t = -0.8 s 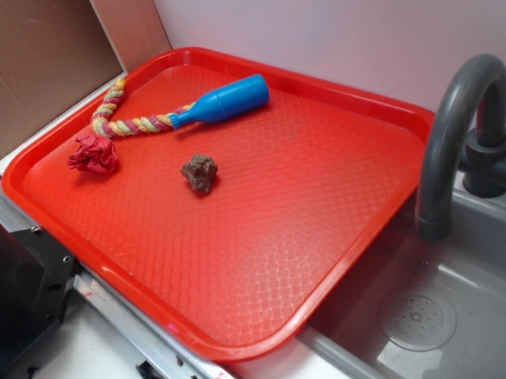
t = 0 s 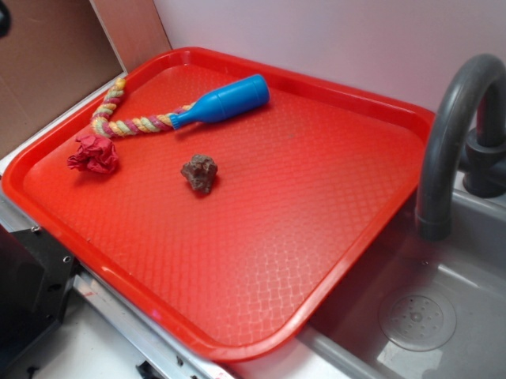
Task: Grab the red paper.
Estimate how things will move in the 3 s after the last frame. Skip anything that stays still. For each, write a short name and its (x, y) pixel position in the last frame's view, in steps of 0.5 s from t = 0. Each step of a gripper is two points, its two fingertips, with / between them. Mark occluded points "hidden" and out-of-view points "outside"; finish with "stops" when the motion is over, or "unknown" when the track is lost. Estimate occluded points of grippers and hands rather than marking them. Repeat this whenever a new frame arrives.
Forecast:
crumpled red paper: (93, 155) (93, 155) (97, 155) (105, 157) (113, 159) (95, 117) (77, 76)
robot's right gripper: outside/(4, 39) (5, 90)/(64, 62) (42, 132)/(94, 102) (76, 152)/(123, 125) (98, 173)/(148, 152) (105, 175)/(144, 161) (88, 119)/(124, 110)

